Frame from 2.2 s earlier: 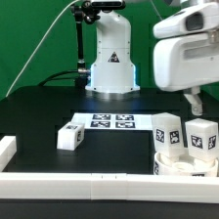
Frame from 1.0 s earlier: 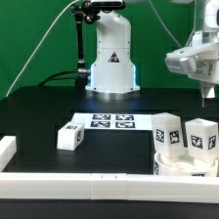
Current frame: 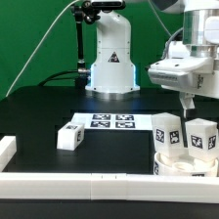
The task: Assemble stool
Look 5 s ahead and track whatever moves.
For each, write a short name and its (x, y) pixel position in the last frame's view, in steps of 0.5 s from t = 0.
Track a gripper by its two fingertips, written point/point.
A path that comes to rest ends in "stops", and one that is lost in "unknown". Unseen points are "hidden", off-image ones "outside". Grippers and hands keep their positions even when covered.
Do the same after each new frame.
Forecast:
white tagged stool leg: (202, 142) (200, 142) (198, 141) (200, 141) (203, 142) (206, 142) (208, 142) stops
white tagged stool leg: (168, 137) (167, 137) (166, 136) (168, 136) (171, 135) (174, 135) stops
gripper: outside/(193, 120) (213, 126)/(198, 121) (204, 127)/(202, 120) (200, 127)/(207, 121) (203, 126)/(217, 122) (196, 126)/(217, 123) (199, 125)/outside (202, 124)/outside (206, 124)/(217, 123) (198, 124)/outside (198, 126)/outside

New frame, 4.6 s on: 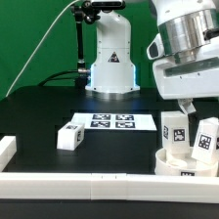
gripper: (197, 123)/outside (199, 126)/outside (205, 126)/(217, 127) (209, 125)/(217, 128) (200, 108)/outside (199, 95)/outside (152, 87)/(189, 82) (137, 93)/(176, 87) (118, 96)/(157, 89) (97, 100)/(137, 94) (83, 104)/(121, 100)

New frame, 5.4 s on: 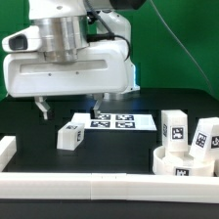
white tagged stool leg: (71, 136) (71, 136) (71, 136) (71, 136) (71, 136) (71, 136) (72, 135) (84, 124) (101, 111) (114, 111) (118, 117)
gripper: (54, 119)/(90, 118) (45, 125)/(79, 126) (45, 132)/(77, 133) (51, 130)/(81, 131) (56, 131)/(85, 132) (53, 135)/(82, 137) (61, 136)/(76, 137) (80, 119)/(97, 119) (84, 116)/(102, 115) (102, 107)/(122, 105) (107, 109)/(127, 108)

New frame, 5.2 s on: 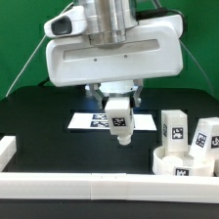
white tagged stool leg: (120, 119) (132, 119) (155, 120) (166, 124) (176, 127) (180, 130) (179, 133) (177, 137) (175, 141) (172, 143) (172, 143)
gripper: (108, 109)/(129, 108) (113, 105)/(135, 103) (141, 106)/(165, 104) (153, 109)/(176, 108) (167, 110)/(189, 109) (166, 118)/(188, 117) (165, 119)/(187, 118) (167, 122)/(189, 121) (164, 129)/(185, 128) (156, 130)/(191, 129) (150, 113)/(192, 111)

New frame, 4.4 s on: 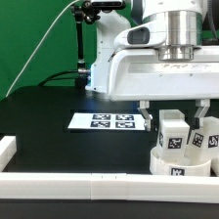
white tagged stool leg: (203, 141) (203, 141) (203, 141) (203, 141) (204, 141) (205, 142) (205, 141) (203, 136) (194, 134) (188, 134) (184, 134)
white tagged stool leg: (172, 133) (172, 133) (172, 133) (172, 133) (173, 133) (176, 133) (174, 134) (163, 136) (163, 140) (164, 143) (165, 144)
white tagged stool leg: (172, 143) (172, 143) (172, 143) (172, 143) (172, 144) (170, 144) (174, 145) (184, 145) (194, 145) (200, 145) (200, 145)
round white stool seat: (180, 162) (180, 162) (180, 162) (180, 162) (181, 162) (182, 163) (184, 164) (185, 164) stops
gripper: (160, 130)/(187, 129) (151, 116)/(192, 114) (150, 115)/(192, 113) (148, 121)/(189, 118) (151, 127)/(185, 124) (158, 126)/(179, 125) (168, 127)/(190, 129) (179, 127)/(199, 130) (195, 127)/(208, 131) (204, 127)/(208, 133) (202, 120)/(210, 129)

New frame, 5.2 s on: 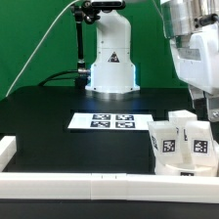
white tagged stool leg: (183, 134) (183, 134) (183, 134) (183, 134) (183, 134) (183, 134) (183, 134) (183, 135) (183, 135) (185, 135) (189, 135)
white tagged stool leg: (166, 144) (166, 144) (166, 144) (166, 144) (166, 144) (166, 144) (166, 144) (160, 143) (157, 142) (159, 142) (163, 142)
white tagged stool leg: (201, 145) (201, 145) (201, 145) (201, 145) (201, 145) (201, 145) (201, 145) (197, 146) (195, 146) (198, 146) (202, 146)
round white stool seat: (186, 165) (186, 165) (186, 165) (186, 165) (186, 165) (186, 165) (186, 165) (182, 165) (180, 165) (182, 165) (186, 165)
gripper: (201, 111)/(213, 119) (192, 116)/outside (191, 118)/outside (188, 121)/outside (191, 128)/outside (198, 134)/(213, 125) (202, 141)/(212, 134) (193, 141)/(206, 136) (186, 141)/(206, 138) (186, 140)/(210, 140) (191, 139)/(213, 141)

